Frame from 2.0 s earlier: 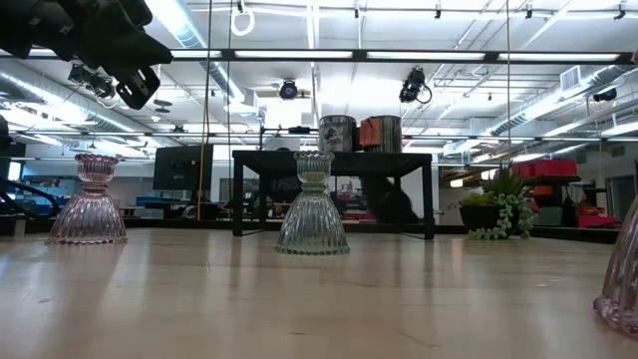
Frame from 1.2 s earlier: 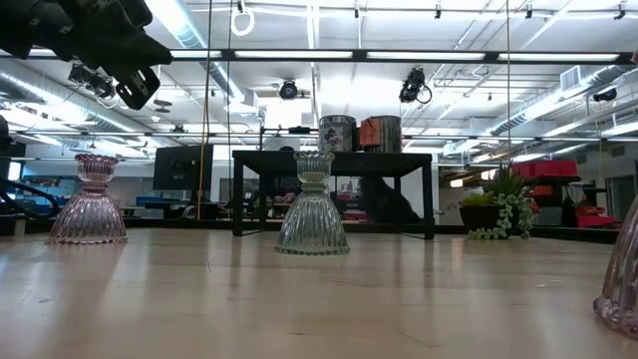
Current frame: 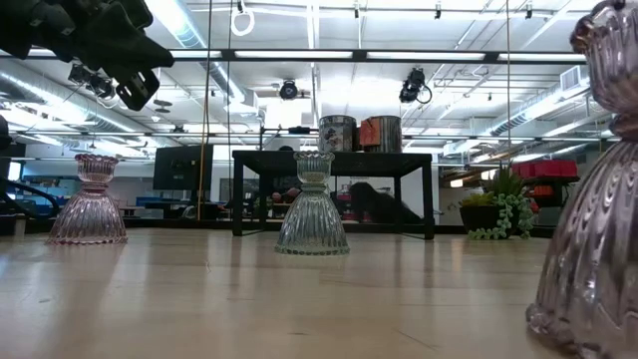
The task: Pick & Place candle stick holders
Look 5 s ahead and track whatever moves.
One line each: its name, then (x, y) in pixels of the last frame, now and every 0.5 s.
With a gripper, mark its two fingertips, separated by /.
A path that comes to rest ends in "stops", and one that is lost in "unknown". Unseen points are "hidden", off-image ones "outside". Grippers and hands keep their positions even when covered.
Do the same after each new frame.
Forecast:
pink ribbed glass candlestick holder: (610, 194) (593, 190) (568, 189) (549, 189) (503, 194) (208, 194) (80, 194) stops
robot's left gripper: (170, 59)/(169, 57) (171, 60)/(170, 58) (171, 60)/(170, 58) (171, 60)/(170, 58) (171, 60)/(170, 58) (171, 60)/(170, 58) (149, 59)/(147, 56) outside outside outside (120, 15)/outside
robot's right gripper: outside outside outside/(582, 87) outside/(524, 139) (543, 25)/(490, 127) (527, 95)/(511, 120) (570, 12)/(505, 122) (554, 27)/(499, 125) (552, 16)/(499, 118) outside/(548, 41) outside

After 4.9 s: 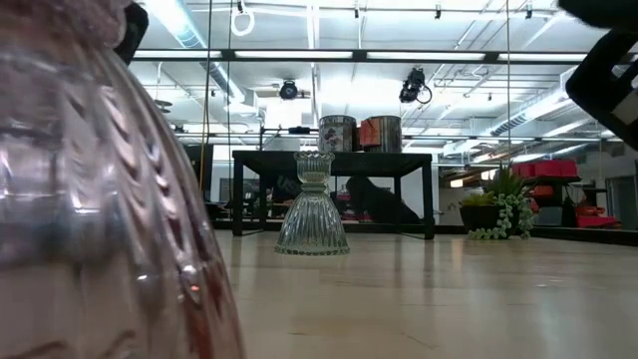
pink ribbed glass candlestick holder: (80, 194) (80, 194) (80, 194) (80, 194) (96, 192) (176, 125) (271, 43) (328, 27) (339, 70) (329, 100) (327, 111)
robot's left gripper: (102, 28)/outside (151, 16)/outside (194, 64)/outside (241, 84)/outside (189, 36)/outside outside outside outside (355, 65)/(358, 56) (337, 94)/(340, 87) (334, 102)/(336, 96)
robot's right gripper: outside outside/(585, 1) outside/(568, 7) outside/(578, 2) outside/(579, 2) outside/(579, 2) outside/(570, 5) outside/(567, 6) outside outside/(420, 27) outside/(415, 52)

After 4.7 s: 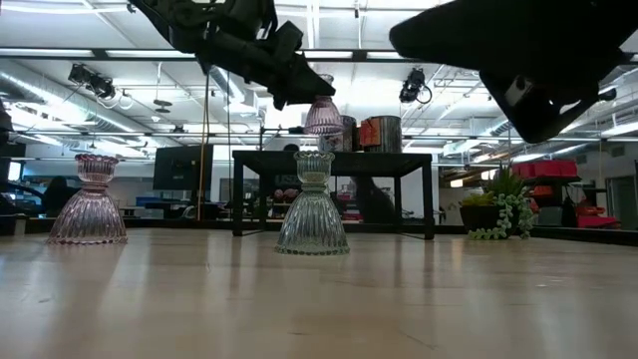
pink ribbed glass candlestick holder: (323, 106) (329, 115) (335, 125) (335, 128) (333, 130) (334, 130) (335, 130) (335, 130) hidden hidden hidden
robot's left gripper: (332, 97)/(335, 90) (338, 105)/(341, 98) (342, 115)/(346, 109) (342, 117)/(346, 111) (340, 122)/(346, 115) (340, 117)/(349, 108) (343, 103)/(351, 93) (331, 54)/(331, 37) (282, 47)/(271, 24) (269, 71)/(257, 50) (268, 77)/(257, 56)
robot's right gripper: outside/(412, 37) outside/(415, 53) outside/(415, 58) outside/(416, 62) outside/(416, 63) outside/(416, 63) outside/(416, 68) (419, 165)/(427, 189) (323, 187)/(355, 206) (303, 196)/(339, 207) (284, 181)/(316, 194)

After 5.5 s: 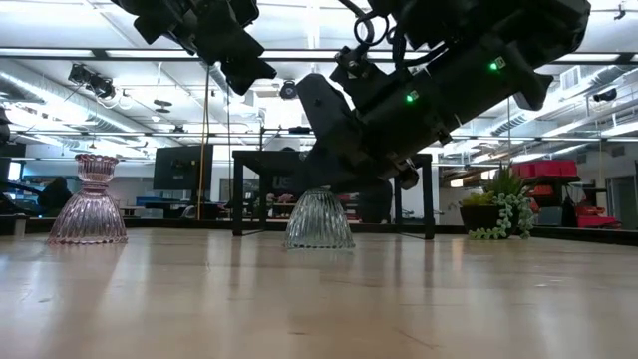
pale green ribbed glass candlestick holder: (318, 201) (365, 121) (399, 91) (390, 112) (384, 126) stops
robot's left gripper: (273, 72)/(262, 51) (272, 66)/(260, 43) (280, 23)/outside outside (279, 22)/outside (282, 29)/(264, 0) (284, 31)/(267, 4) (284, 31)/(267, 4) (282, 34)/(265, 8) (234, 88)/(222, 78) (145, 90)/(137, 82)
robot's right gripper: (294, 185)/(308, 189) (338, 104)/(349, 109) (380, 76)/(391, 79) (370, 107)/(380, 110) (369, 119)/(378, 122) (369, 129)/(378, 133) (363, 125)/(383, 137) (361, 114)/(379, 126) (378, 96)/(396, 108) (397, 42)/(409, 63) outside/(416, 16)

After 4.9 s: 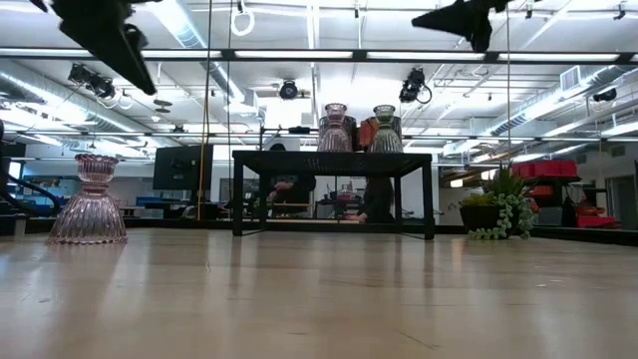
pink ribbed glass candlestick holder: (91, 201) (91, 201) (91, 201) (91, 201) (92, 201) (97, 201) (110, 190) (146, 130) (189, 92) (235, 94) (266, 109)
robot's left gripper: (154, 92)/(145, 85) (102, 143)/(93, 139) (80, 144)/(65, 136) (79, 163)/(70, 161) (97, 187)/(90, 186) (113, 196)/(109, 194) (118, 191)/(115, 190) (136, 163)/(133, 161) (198, 78)/(198, 73) (239, 86)/(240, 81) (276, 97)/(279, 92)
robot's right gripper: outside/(414, 23) outside outside outside outside outside outside outside outside outside outside

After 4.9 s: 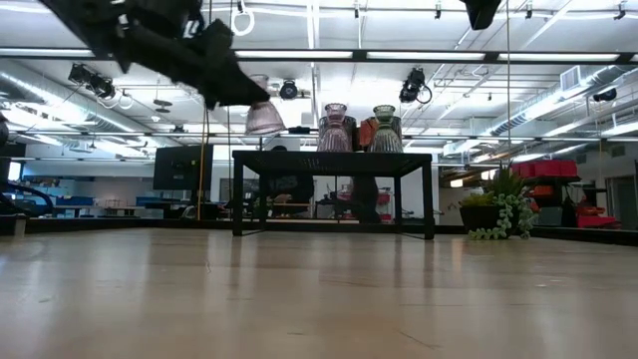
pink ribbed glass candlestick holder: (262, 107) (279, 120) (288, 129) stops
robot's left gripper: (265, 101)/(267, 96) (299, 122)/(302, 119) (294, 128)/(298, 125) (288, 136)/(296, 129) (290, 133)/(299, 126) (286, 111)/(295, 103) (246, 88)/(248, 72) (133, 68)/(124, 32) (46, 67)/(28, 19) outside outside

